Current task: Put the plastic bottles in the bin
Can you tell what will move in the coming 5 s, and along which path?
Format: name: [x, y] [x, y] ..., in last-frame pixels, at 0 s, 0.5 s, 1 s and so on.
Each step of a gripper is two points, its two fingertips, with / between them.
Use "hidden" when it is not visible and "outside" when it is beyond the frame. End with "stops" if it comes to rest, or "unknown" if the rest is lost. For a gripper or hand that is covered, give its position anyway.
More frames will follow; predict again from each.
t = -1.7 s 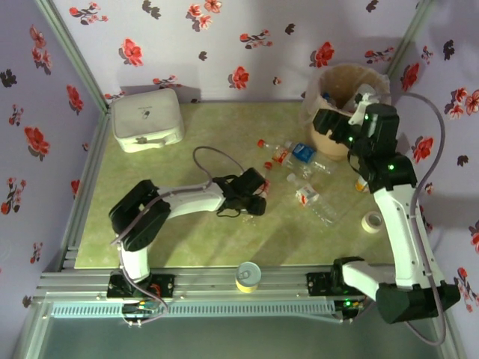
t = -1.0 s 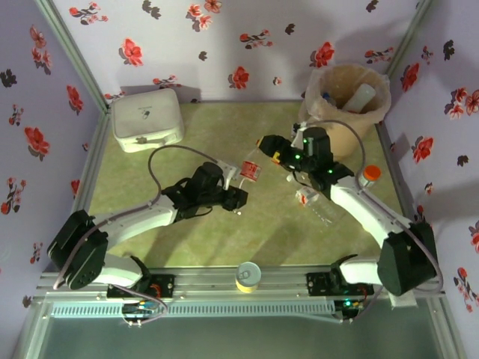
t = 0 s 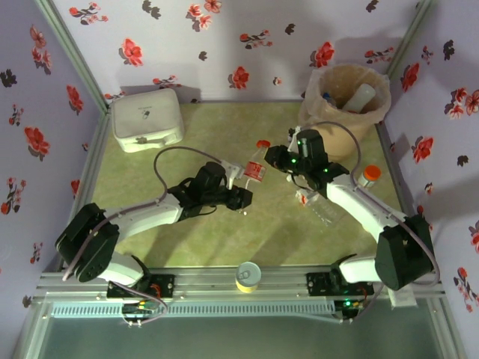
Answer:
clear bottle with red label and red cap: [252, 178] [254, 175] [256, 175] [257, 176] [274, 148] [324, 90] hidden hidden [341, 102] [342, 106] [343, 107]
clear bottle with orange label and red cap: [284, 159] [284, 159] [284, 159] [284, 159] [284, 159] [284, 159] [284, 159] [284, 159] [282, 162] [278, 165] [276, 166]
tan bin with plastic liner: [344, 111] [344, 111] [344, 111] [344, 111] [344, 111] [344, 111] [344, 111] [345, 111] [341, 114] [342, 119] [344, 121]
robot's left gripper: [244, 192]/[253, 196] [246, 189]/[255, 193] [248, 190]/[257, 194] [247, 192]/[257, 196] [243, 183]/[261, 192] [237, 185]/[254, 194] [234, 188]/[251, 196] [232, 187]/[249, 195] [232, 188]/[250, 196] [226, 191]/[246, 196] [227, 195]/[248, 197]
robot's right gripper: [265, 155]/[268, 156] [266, 147]/[277, 153] [257, 146]/[271, 153] [261, 147]/[267, 150] [272, 119]/[278, 121] [361, 37]/[371, 40] [365, 32]/[376, 34] [356, 56]/[366, 57] [357, 75]/[366, 78] [341, 85]/[355, 89] [346, 68]/[373, 75]

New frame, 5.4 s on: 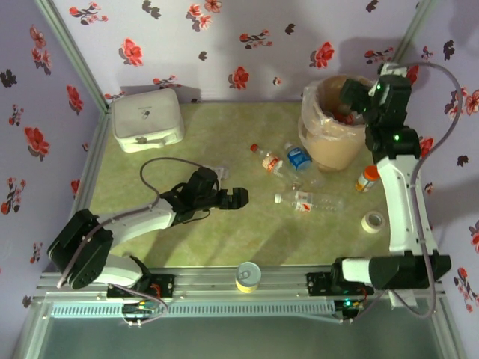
clear bottle with white label and white cap: [309, 202] [309, 202] [309, 202] [309, 202] [305, 202] [300, 201] [299, 201] [297, 200] [281, 179] [266, 162] [260, 159]
robot's left gripper: [225, 195]/[247, 195] [214, 189]/[235, 185] [197, 193]/[217, 185] [199, 193]/[219, 186] [195, 192]/[214, 185] [193, 192]/[213, 185] [194, 194]/[214, 187] [193, 194]/[213, 186] [196, 189]/[214, 182] [213, 180]/[226, 177] [243, 177]/[257, 184]
robot's right gripper: [351, 84]/[379, 94] [296, 143]/[319, 139] [291, 188]/[312, 177] [294, 210]/[315, 200] [275, 215]/[297, 207] [264, 203]/[285, 187] [305, 210]/[322, 190] [300, 217]/[311, 205] [283, 200]/[293, 191] [256, 173]/[269, 170] [250, 163]/[261, 167]

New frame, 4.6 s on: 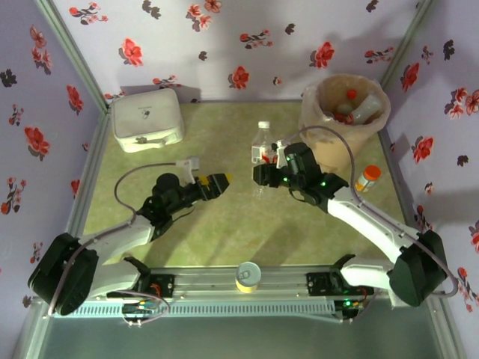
clear bottle with white label and white cap: [263, 159] [260, 159] [257, 159] [255, 160] [254, 162] [255, 159] [258, 152] [310, 91] [355, 79] [346, 93] [345, 100]
robot's left gripper: [217, 178]/[231, 176] [244, 176]/[258, 184] [249, 177]/[258, 182] [247, 181]/[257, 186] [247, 181]/[256, 187] [243, 183]/[253, 189] [242, 180]/[254, 188] [219, 181]/[237, 189] [217, 182]/[234, 189] stops
robot's right gripper: [256, 171]/[268, 169] [250, 163]/[261, 167] [245, 161]/[260, 167] [263, 129]/[284, 138] [257, 140]/[271, 146] [250, 145]/[264, 152] [251, 144]/[262, 149] [314, 59]/[331, 60] [357, 44]/[375, 46] [345, 63]/[360, 65] [340, 73]/[354, 76]

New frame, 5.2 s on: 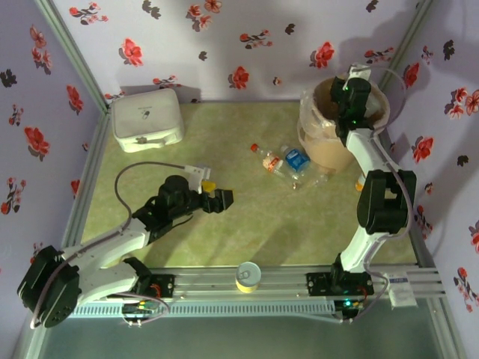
robot's right gripper: [340, 80]/[354, 83] [332, 86]/[356, 90] [358, 63]/[377, 67] [363, 62]/[368, 64] [357, 85]/[361, 86] [351, 85]/[362, 88] [329, 59]/[359, 61] [272, 135]/[298, 124] [261, 166]/[281, 152] [259, 171]/[278, 157] [260, 167]/[272, 158]

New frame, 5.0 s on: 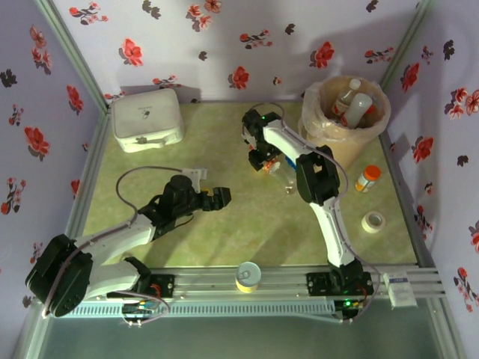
clear bottle with orange label and red cap: [273, 168] [304, 125] [337, 89] [358, 84] [358, 92] [357, 74] [349, 79] [346, 90] [349, 93] stops
robot's left gripper: [210, 191]/[230, 191] [212, 187]/[231, 187] [209, 188]/[229, 188] [208, 189]/[228, 188] [208, 188]/[227, 188] [208, 189]/[227, 188] [208, 184]/[226, 183] [201, 194]/[220, 192] [202, 193]/[221, 192] [203, 193]/[221, 192] [201, 197]/[220, 195]
robot's right gripper: [260, 167]/[273, 159] [266, 129]/[279, 122] [344, 63]/[364, 63] [353, 81]/[371, 83] [359, 84]/[376, 89] [362, 42]/[379, 46] [340, 59]/[355, 62] [336, 78]/[351, 80] [340, 57]/[370, 62] [373, 31]/[393, 38] [374, 43]/[389, 50]

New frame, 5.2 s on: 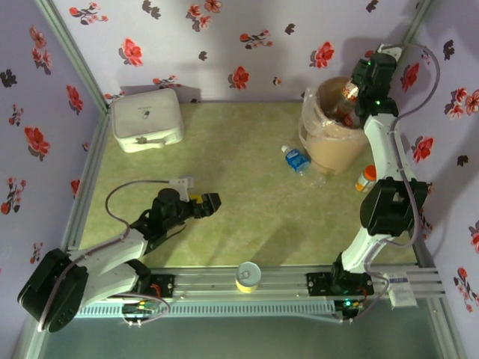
clear bottle with white label and white cap: [341, 108] hidden hidden hidden [312, 96] stops
clear bottle with orange label and red cap: [349, 95] [343, 96] [338, 96] [334, 98] [330, 99] [330, 99] [330, 99] [330, 99] [330, 99] [333, 99] [334, 85]
tan bin with plastic liner: [344, 123] [344, 123] [338, 122] [329, 120] [320, 117] stops
frosted white bottle: [356, 114] hidden hidden hidden [329, 105] hidden [329, 105] stops
robot's left gripper: [201, 197]/[220, 195] [202, 196]/[220, 195] [203, 194]/[222, 192] [203, 195]/[222, 193] [205, 193]/[223, 191] [210, 190]/[229, 187] [206, 189]/[225, 185] [216, 133]/[236, 126] [268, 95]/[291, 88] [275, 104]/[297, 99] [274, 103]/[296, 98]
robot's right gripper: [365, 65]/[378, 70] [358, 70]/[367, 73] [344, 67]/[353, 68] [322, 65]/[342, 69] [336, 55]/[364, 60] [306, 92]/[332, 86] [273, 157]/[291, 144] [348, 73]/[378, 78] [362, 82]/[387, 94] [347, 82]/[358, 88] [351, 70]/[357, 73]

